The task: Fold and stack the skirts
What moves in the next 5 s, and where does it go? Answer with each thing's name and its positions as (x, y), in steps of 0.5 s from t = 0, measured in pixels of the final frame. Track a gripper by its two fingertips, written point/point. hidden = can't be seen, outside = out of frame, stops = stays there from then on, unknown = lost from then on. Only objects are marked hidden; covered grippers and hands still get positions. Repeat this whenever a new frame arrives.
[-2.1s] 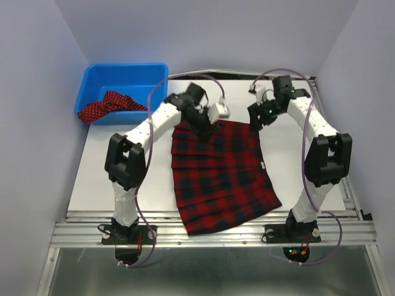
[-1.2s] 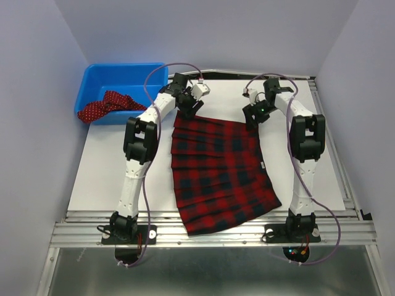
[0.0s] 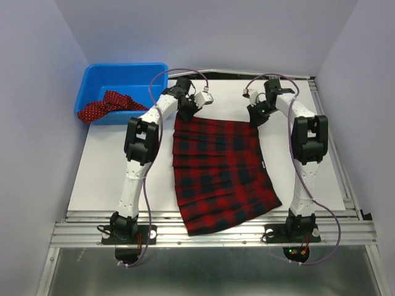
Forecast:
red plaid skirt: (220, 174) (219, 151) (222, 152) (224, 162) (225, 162) (226, 165) (225, 167) (225, 167) (227, 166) (235, 142) (235, 142)
robot's left gripper: (191, 118)/(191, 118) (192, 83)/(192, 83) (185, 97)/(185, 97) (190, 160)/(190, 160) (196, 155)/(196, 155) (202, 164)/(202, 164) (200, 191)/(201, 205) (200, 157)/(204, 164) (206, 170)/(206, 170) (210, 115)/(213, 117) (194, 127)/(204, 130)
robot's right gripper: (252, 127)/(252, 127) (256, 102)/(256, 102) (258, 110)/(258, 110) (257, 151)/(257, 151) (258, 141)/(258, 141) (262, 147)/(262, 147) (265, 189)/(261, 170) (270, 151)/(272, 136) (253, 157)/(254, 148) (250, 172)/(252, 162) (237, 149)/(245, 141)

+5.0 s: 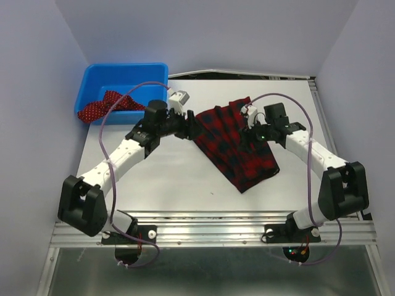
red plaid skirt: (235, 142) (235, 142) (235, 143) (234, 144) (233, 147) (231, 148) (230, 149) (230, 149) (227, 152) (226, 151) (225, 147)
robot's left gripper: (194, 127)/(204, 130) (202, 159)/(211, 156) (210, 159)/(215, 158) (211, 159)/(211, 159) (209, 158)/(209, 158) (206, 157)/(206, 157) (186, 136)/(192, 136) (205, 142)/(207, 142) (195, 136)/(198, 136) (187, 137)/(194, 150) (184, 137)/(192, 152)
robot's right gripper: (237, 149)/(244, 141) (223, 161)/(231, 152) (230, 164)/(233, 161) (229, 164)/(229, 164) (226, 172)/(226, 172) (220, 175)/(220, 175) (210, 170)/(217, 167) (233, 160)/(238, 156) (225, 178)/(227, 180) (220, 165)/(223, 168) (213, 187)/(214, 190)

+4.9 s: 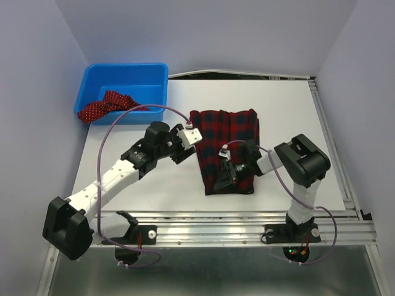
red plaid skirt: (226, 150) (219, 136) (219, 133) (219, 132) (219, 132) (215, 143) (216, 166) (219, 171) stops
robot's left gripper: (184, 138)/(191, 152) (189, 143)/(194, 164) (207, 174)/(204, 192) (222, 165)/(221, 179) (223, 166)/(223, 167) (217, 181)/(217, 183) (220, 200)/(220, 202) (225, 173)/(225, 175) (223, 160)/(223, 161) (218, 159)/(218, 160) (216, 155)/(216, 162)
robot's right gripper: (213, 189)/(215, 191) (207, 169)/(208, 172) (207, 152)/(208, 153) (207, 159)/(209, 161) (208, 158)/(209, 160) (214, 127)/(217, 131) (215, 121)/(221, 120) (209, 152)/(210, 151) (207, 159)/(208, 158) (206, 160)/(207, 160) (205, 156)/(206, 155)

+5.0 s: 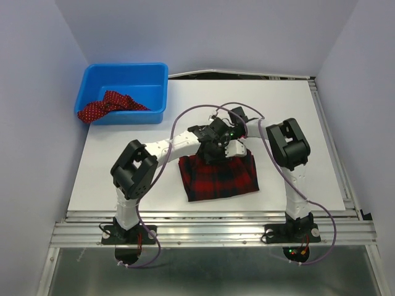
red plaid skirt: (220, 175) (220, 175) (220, 175) (220, 172) (234, 157) (233, 155) (251, 143) (279, 132) (284, 125) stops
robot's left gripper: (216, 155)/(216, 162) (210, 118)/(216, 127) (204, 152)/(208, 154) (201, 151)/(205, 152) (187, 100)/(203, 110) (133, 102)/(155, 108) (131, 116)/(153, 123) (139, 118)/(159, 125) (133, 109)/(153, 114) (103, 75)/(124, 78) (112, 106)/(125, 108)
robot's right gripper: (205, 156)/(206, 155) (218, 114)/(223, 113) (224, 154)/(227, 152) (224, 163)/(232, 163) (235, 143)/(251, 139) (226, 155)/(244, 148) (245, 145)/(263, 141) (278, 132)/(296, 128) (280, 128)/(297, 124) (281, 107)/(298, 102) (270, 120)/(285, 116)

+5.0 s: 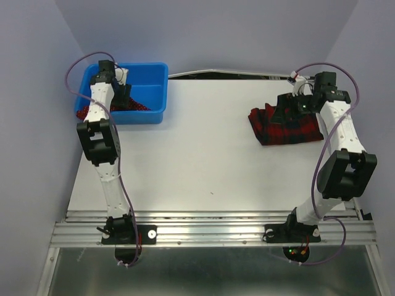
red polka-dot skirt: (111, 107) (128, 93) (162, 58) (200, 164) (197, 166) (197, 166) (197, 166) (196, 164) (196, 161) (200, 160) (202, 159)
robot's left gripper: (112, 106)/(125, 108) (119, 79)/(119, 79) (141, 51)/(141, 51) (192, 149)/(193, 150) (195, 122)/(204, 128) (165, 142)/(174, 149) (159, 149)/(169, 154) (152, 143)/(162, 150) (152, 141)/(161, 150) (163, 146)/(171, 157) (165, 155)/(171, 168)
robot's right gripper: (270, 120)/(285, 116) (267, 121)/(280, 118) (262, 125)/(273, 122) (256, 143)/(265, 141) (245, 155)/(252, 151) (219, 193)/(223, 177) (200, 196)/(201, 181) (201, 179)/(201, 179) (216, 132)/(216, 132) (224, 135)/(224, 135) (226, 134)/(226, 134)

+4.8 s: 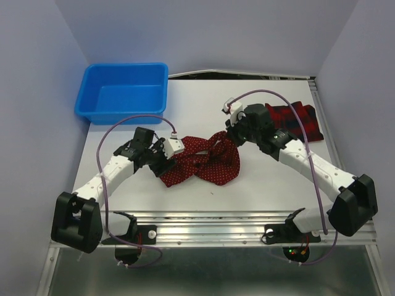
red polka-dot skirt: (202, 160) (202, 159) (202, 158) (201, 157) (203, 158) (203, 160) (202, 161) (202, 161) (203, 160) (204, 150) (207, 134)
robot's left gripper: (163, 158)/(169, 170) (167, 154)/(173, 167) (168, 158)/(173, 172) (166, 150)/(167, 151) (165, 139)/(165, 139) (168, 165)/(169, 166) (160, 147)/(164, 162) (163, 157)/(165, 173) (171, 162)/(171, 163) (167, 119)/(167, 119) (161, 106)/(161, 106)
robot's right gripper: (226, 134)/(226, 134) (228, 131)/(228, 131) (227, 129)/(227, 129) (233, 127)/(233, 127) (247, 119)/(247, 119) (242, 143)/(242, 143) (240, 150)/(240, 150) (240, 150)/(240, 150) (242, 148)/(242, 148) (256, 120)/(256, 120) (268, 96)/(268, 96)

